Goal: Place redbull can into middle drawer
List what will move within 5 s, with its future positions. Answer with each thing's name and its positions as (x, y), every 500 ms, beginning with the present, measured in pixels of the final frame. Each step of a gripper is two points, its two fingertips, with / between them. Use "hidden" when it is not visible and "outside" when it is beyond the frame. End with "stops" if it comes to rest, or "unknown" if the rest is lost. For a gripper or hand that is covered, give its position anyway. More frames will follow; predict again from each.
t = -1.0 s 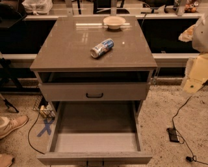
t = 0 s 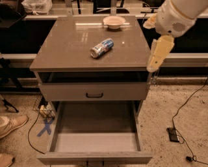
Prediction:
blue and silver Red Bull can: (102, 48) (102, 48) (102, 48) (102, 48) (101, 49) (100, 49) (101, 49) (106, 50) (115, 56) (117, 62) (122, 69)
robot gripper with yellow fingers: (150, 70)/(144, 26) (134, 66)/(130, 29) (117, 62)/(115, 32) (106, 60)/(105, 35) (105, 62)/(105, 39) (104, 62)/(104, 45) (106, 57)/(106, 46) (111, 57)/(111, 47) (121, 64)/(121, 52) (122, 70)/(122, 59) (128, 77)/(128, 65)

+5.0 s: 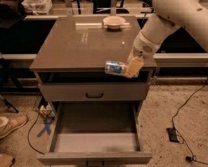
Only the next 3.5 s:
blue and silver Red Bull can: (122, 69) (123, 84) (119, 100) (114, 110) (107, 115) (102, 117) (101, 119) (100, 129)
robot gripper with yellow fingers: (128, 77)/(128, 65) (128, 93)/(128, 81) (124, 109)/(125, 98) (117, 119)/(118, 109) (109, 123)/(111, 114) (103, 124)/(105, 116) (102, 126)/(104, 118) (99, 132)/(101, 122)

